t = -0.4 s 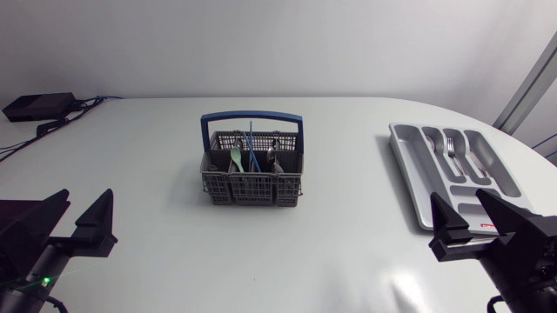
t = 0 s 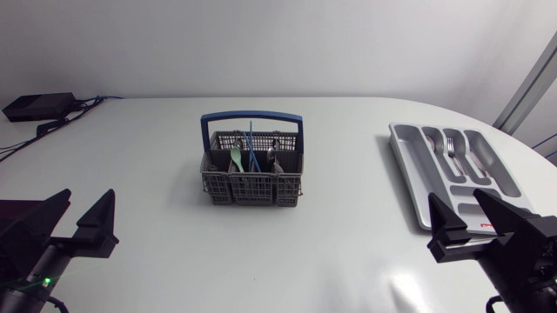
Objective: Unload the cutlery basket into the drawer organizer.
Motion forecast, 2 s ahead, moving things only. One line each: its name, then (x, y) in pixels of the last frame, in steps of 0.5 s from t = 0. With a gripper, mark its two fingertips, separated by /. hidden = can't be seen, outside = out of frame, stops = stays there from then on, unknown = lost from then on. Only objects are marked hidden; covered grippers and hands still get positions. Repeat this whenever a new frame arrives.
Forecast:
robot's left gripper: (70, 190)/(118, 191) (62, 184)/(110, 184) (104, 160)/(145, 157) (170, 152)/(206, 152) (226, 146)/(257, 152)
robot's right gripper: (426, 195)/(474, 193) (426, 185)/(474, 181) (410, 163)/(456, 159) (385, 169)/(427, 165) (362, 186)/(397, 173)

